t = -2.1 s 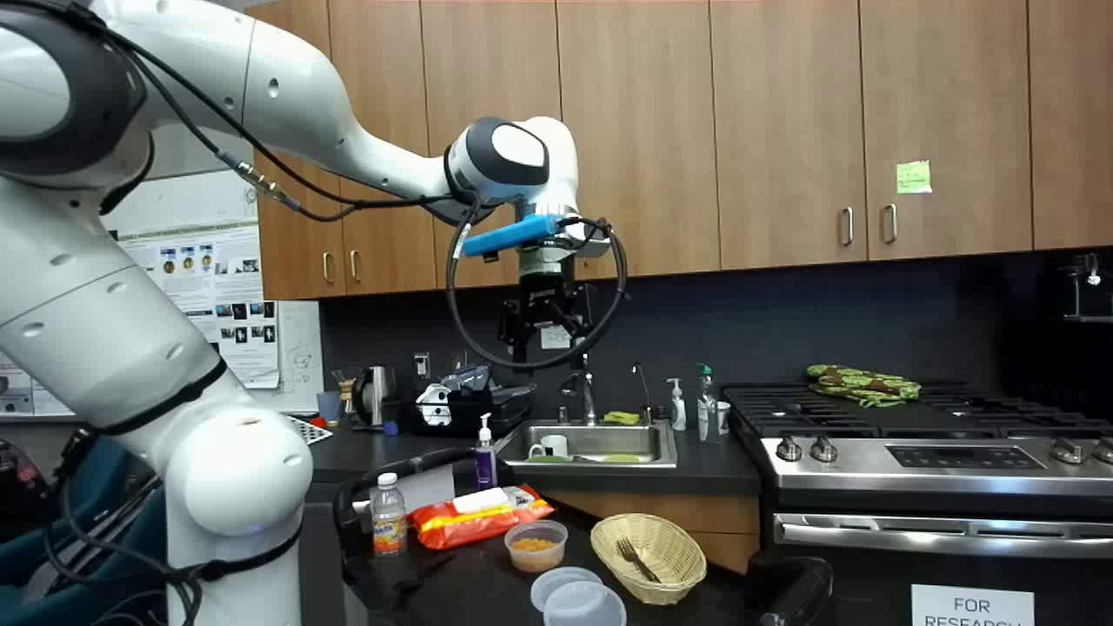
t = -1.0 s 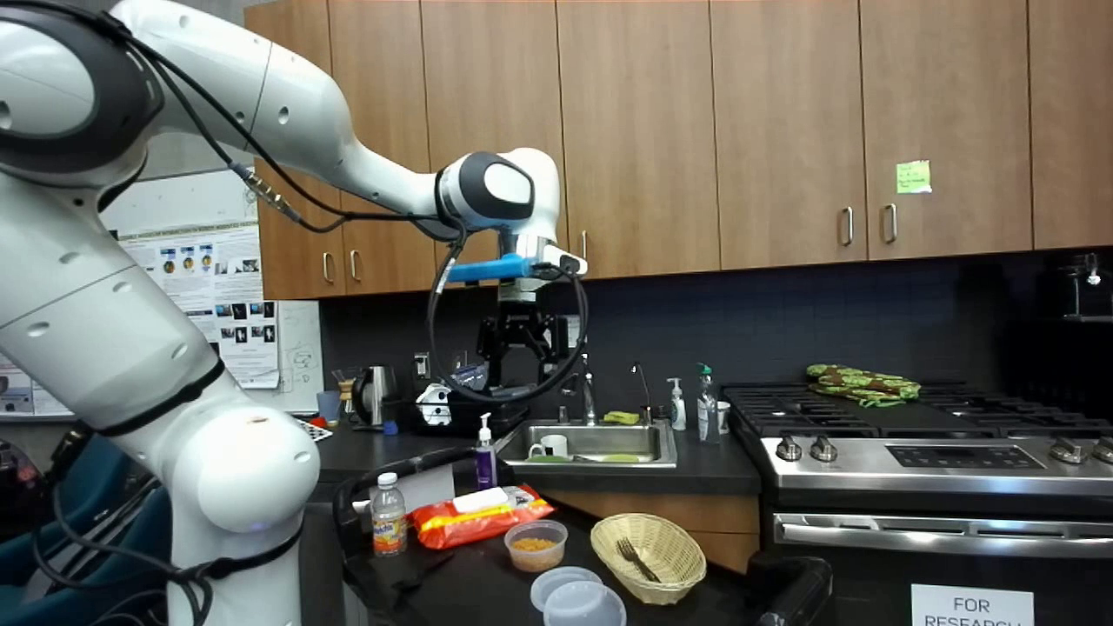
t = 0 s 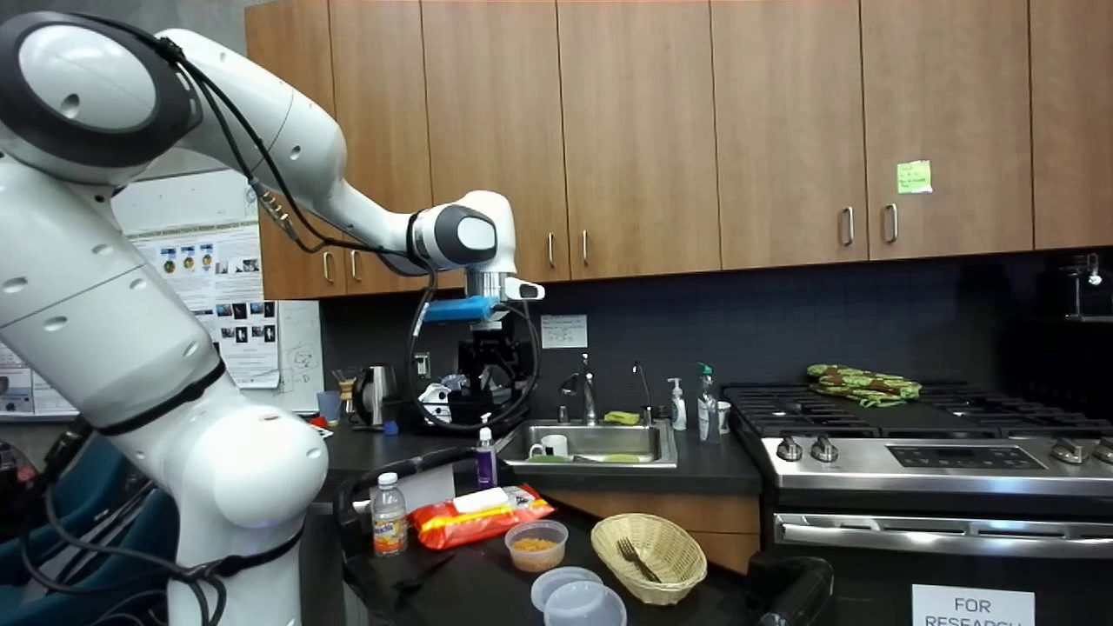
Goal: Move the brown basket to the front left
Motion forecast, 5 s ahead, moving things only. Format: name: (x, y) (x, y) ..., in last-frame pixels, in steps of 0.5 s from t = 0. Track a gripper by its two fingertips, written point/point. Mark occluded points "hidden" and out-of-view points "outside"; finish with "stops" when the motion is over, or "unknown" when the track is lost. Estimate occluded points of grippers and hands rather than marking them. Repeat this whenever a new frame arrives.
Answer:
gripper: (517, 405)/(479, 402) (517, 405)/(479, 402) (528, 402)/(490, 399) (545, 421)/(507, 417) (556, 439)/(519, 433) (566, 461)/(533, 452) (578, 473)/(544, 464) (593, 487)/(558, 477) (610, 500)/(574, 494) (613, 520)/(578, 514) (617, 526)/(595, 522)

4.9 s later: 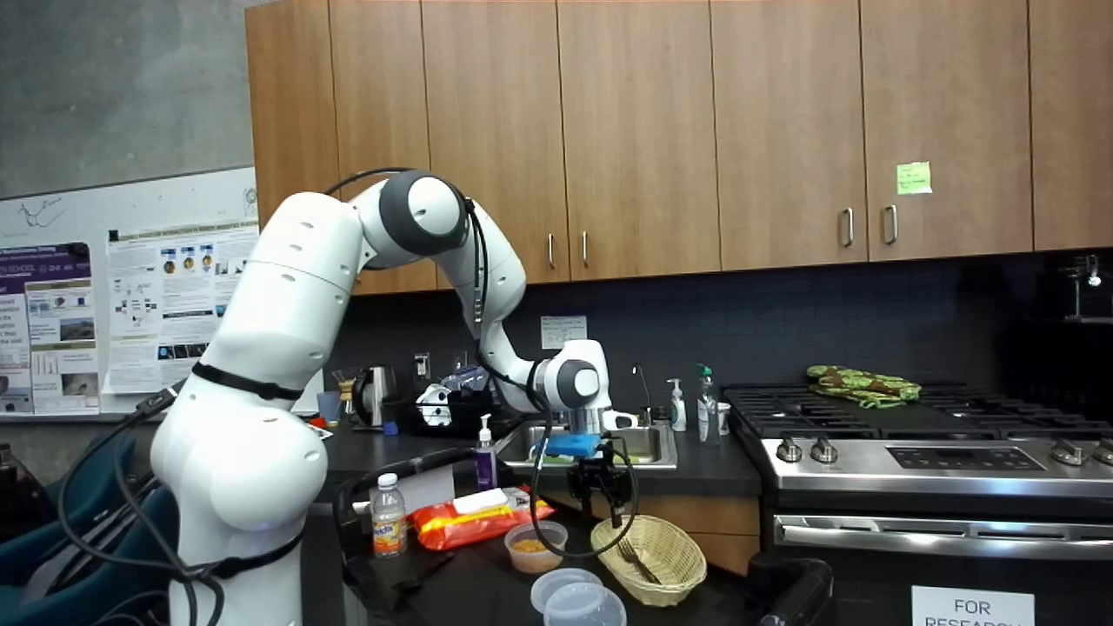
light brown wicker basket: (649, 558) (651, 559) (650, 560) (641, 553) (624, 546) (628, 524) (600, 513) (550, 517) (525, 529) (503, 540) (475, 558)
metal fork: (637, 560) (637, 562) (637, 562) (628, 557) (612, 544) (617, 528) (588, 516) (541, 522) (515, 532) (493, 543) (465, 561)
gripper: (617, 525)/(589, 520) (613, 531)/(605, 530) (604, 529)/(600, 529) (598, 504)/(594, 505) (587, 483)/(583, 485) (586, 466)/(583, 469) (559, 458)/(556, 461) (514, 460)/(511, 463) (488, 469)/(485, 472) (465, 479)/(462, 483) (439, 498)/(435, 501)

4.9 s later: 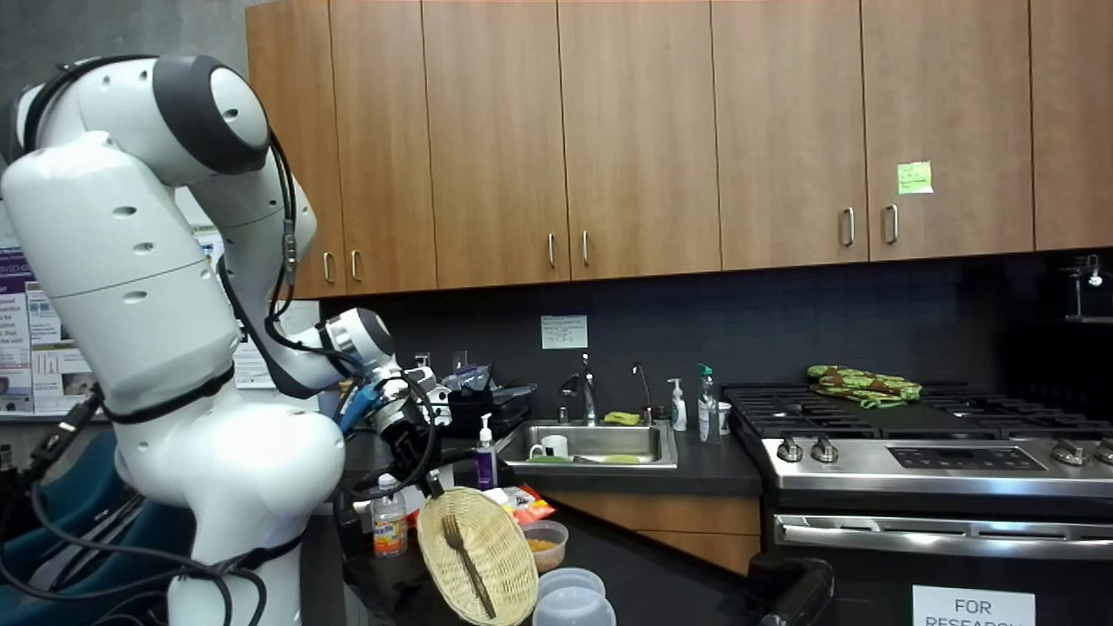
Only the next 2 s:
light brown wicker basket: (476, 556) (467, 566) (458, 575) (449, 584) (449, 584)
metal fork: (466, 560) (459, 570) (452, 580) (445, 590) (445, 590)
gripper: (440, 495)/(437, 499) (429, 514)/(425, 517) (415, 531)/(408, 535) (405, 533)/(380, 542) (409, 503)/(378, 509)

